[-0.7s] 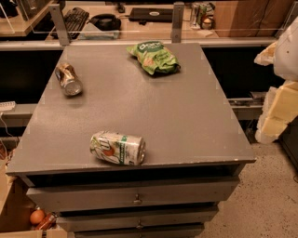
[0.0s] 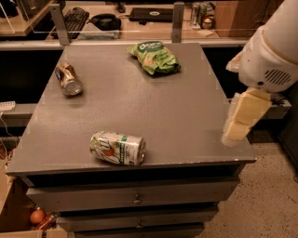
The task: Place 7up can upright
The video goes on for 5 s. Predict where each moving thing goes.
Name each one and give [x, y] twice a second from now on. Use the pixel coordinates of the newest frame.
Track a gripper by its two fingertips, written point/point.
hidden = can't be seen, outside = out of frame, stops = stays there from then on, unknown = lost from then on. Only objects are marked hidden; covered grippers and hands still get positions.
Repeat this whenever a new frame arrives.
white and green 7up can: [118, 148] [118, 148] [118, 148] [118, 148] [118, 147] [118, 145] [118, 142] [118, 123] [118, 104] [121, 90] [125, 91]
robot gripper with yellow fingers: [228, 142]/[228, 68] [172, 152]/[178, 81] [127, 160]/[133, 95] [101, 163]/[108, 102] [93, 161]/[100, 111] [95, 158]/[101, 120] [96, 154]/[102, 129] [95, 131]/[103, 108] [95, 108]/[103, 87] [103, 91]/[109, 72] [111, 93]/[116, 72]

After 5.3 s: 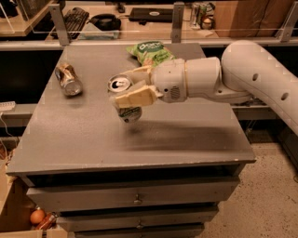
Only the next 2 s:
white and green 7up can: [125, 99] [126, 110] [127, 113] stops
robot gripper with yellow fingers: [113, 101]/[117, 79] [115, 112]/[119, 90] [117, 121]/[122, 93] [128, 125]/[135, 87] [160, 124]/[164, 72]

